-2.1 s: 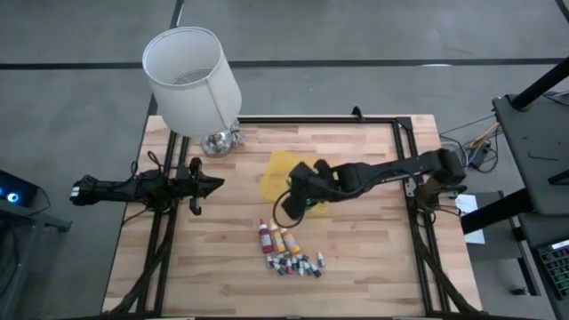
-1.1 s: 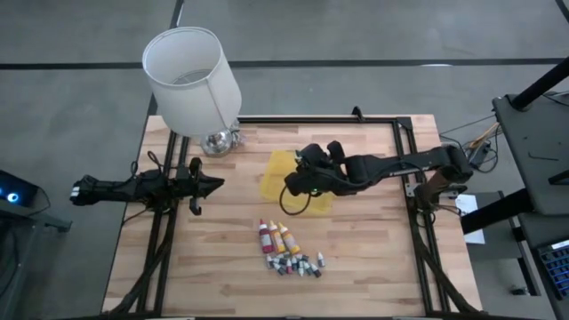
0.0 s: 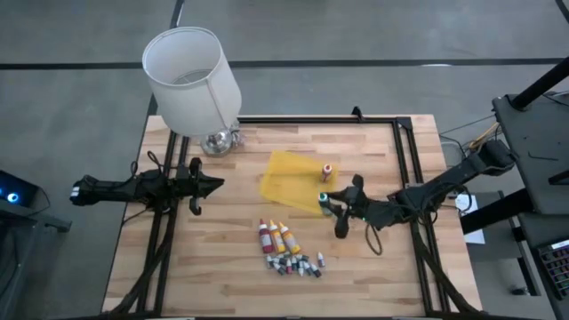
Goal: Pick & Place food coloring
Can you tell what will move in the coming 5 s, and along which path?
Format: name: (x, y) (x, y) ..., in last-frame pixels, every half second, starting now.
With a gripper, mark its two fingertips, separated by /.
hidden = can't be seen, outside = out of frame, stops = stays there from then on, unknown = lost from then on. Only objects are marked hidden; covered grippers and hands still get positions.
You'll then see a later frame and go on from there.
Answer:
green food coloring bottle: (325, 204) (320, 212) (316, 212) (313, 209) (311, 206) (309, 203) (309, 201) (309, 200) (309, 200) (309, 200) (310, 190)
robot's left gripper: (225, 183)/(225, 183) (225, 183)/(225, 183) (225, 183)/(225, 183) (225, 183)/(225, 183) (225, 183)/(225, 183) (220, 177)/(220, 177) (216, 165)/(216, 165) (206, 155)/(206, 155) (229, 149)/(228, 152) (257, 146)/(256, 161) (285, 166)/(282, 183)
robot's right gripper: (320, 201)/(322, 196) (315, 214)/(316, 207) (313, 212)/(313, 206) (308, 205)/(309, 198) (306, 202)/(307, 195) (306, 198)/(308, 191) (306, 196)/(307, 190) (306, 196)/(307, 190) (306, 196)/(307, 190) (306, 196)/(307, 189) (307, 189)/(309, 183)

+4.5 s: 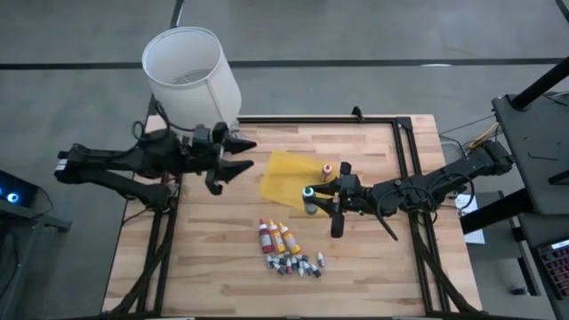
green food coloring bottle: (309, 200) (310, 190) (310, 182) stops
robot's left gripper: (257, 146)/(256, 161) (285, 166)/(282, 183) (302, 176)/(298, 193) (314, 178)/(311, 195) (319, 179)/(316, 195) (318, 183)/(316, 193) stops
robot's right gripper: (306, 196)/(307, 189) (307, 189)/(309, 183) (310, 176)/(311, 169) (309, 174)/(311, 168) (309, 174)/(311, 167) (309, 174)/(311, 167) (309, 175)/(311, 166) (317, 171)/(321, 156) (350, 158)/(353, 138) (360, 154)/(362, 136) (347, 168)/(349, 149)

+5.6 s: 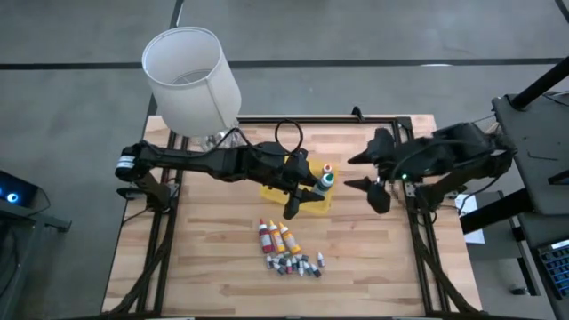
robot's left gripper: (326, 189)/(326, 197) (324, 191)/(323, 199) (323, 194)/(321, 202) (323, 194)/(322, 202) (323, 194)/(322, 202) (323, 194)/(322, 202) (323, 194)/(322, 202) (324, 193)/(323, 202) (324, 193)/(323, 202) (316, 191)/(314, 207) (299, 186)/(297, 202)
robot's right gripper: (344, 184)/(347, 165) (332, 197)/(335, 178) (328, 200)/(330, 181) (321, 197)/(323, 179) (324, 195)/(325, 180) (324, 194)/(326, 180) (323, 196)/(324, 182) (323, 193)/(324, 184) stops

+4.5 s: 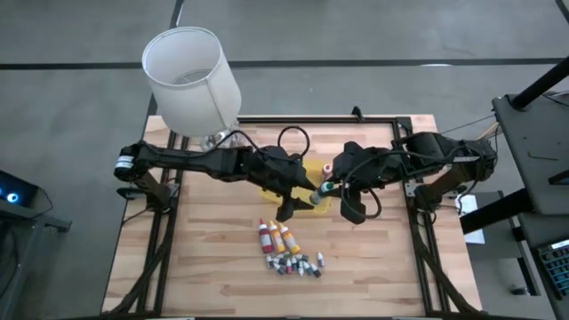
green food coloring bottle: (321, 193) (320, 188) (319, 185) hidden hidden hidden hidden hidden hidden hidden (307, 166)
robot's left gripper: (316, 191)/(314, 207) (299, 186)/(297, 202) (283, 180)/(281, 196) (273, 178)/(272, 193) stops
robot's right gripper: (325, 193)/(326, 185) (325, 189)/(326, 182) (318, 180)/(319, 174) (312, 161)/(314, 156) (311, 161)/(314, 157) (307, 165)/(309, 161) (304, 166)/(307, 162) (305, 165)/(308, 161) (303, 167)/(309, 159) (304, 164)/(310, 155) (307, 197)/(309, 185)

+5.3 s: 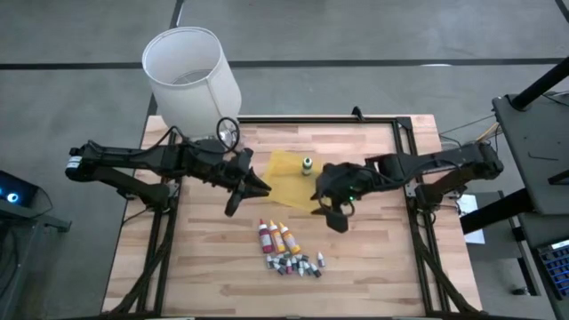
robot's left gripper: (271, 191)/(270, 193) (268, 199)/(268, 199) (259, 203)/(259, 203) (255, 212)/(255, 212) (251, 213)/(251, 213) (242, 203)/(242, 203) (232, 199)/(232, 199) (227, 198)/(227, 198) (230, 203)/(230, 203) stops
robot's right gripper: (311, 213)/(311, 201) (309, 222)/(309, 211) (306, 230)/(305, 220) (306, 230)/(305, 220) (308, 230)/(307, 220) (307, 227)/(306, 217) (306, 224)/(305, 214) (305, 221)/(305, 211) (305, 218)/(307, 208) (304, 224)/(305, 214) (292, 237)/(295, 229)

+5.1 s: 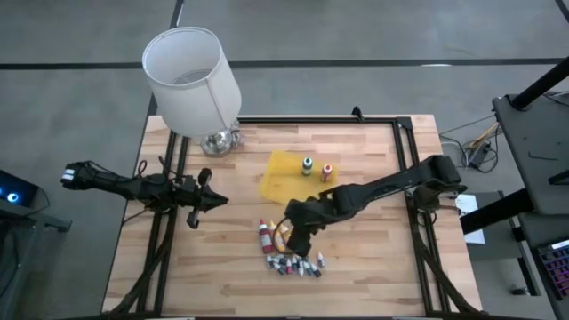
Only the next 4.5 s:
yellow food coloring bottle: (289, 239) (289, 239) (289, 239) (289, 239) (289, 239) (290, 239) (290, 238) (287, 236) (275, 227) (269, 216)
robot's right gripper: (290, 239)/(294, 231) (285, 240)/(291, 233) (287, 239)/(294, 233) (285, 246)/(294, 237) (290, 245)/(300, 235) (291, 246)/(301, 236) (296, 243)/(303, 236) (293, 242)/(298, 237) (275, 238)/(278, 231) (276, 226)/(278, 219)

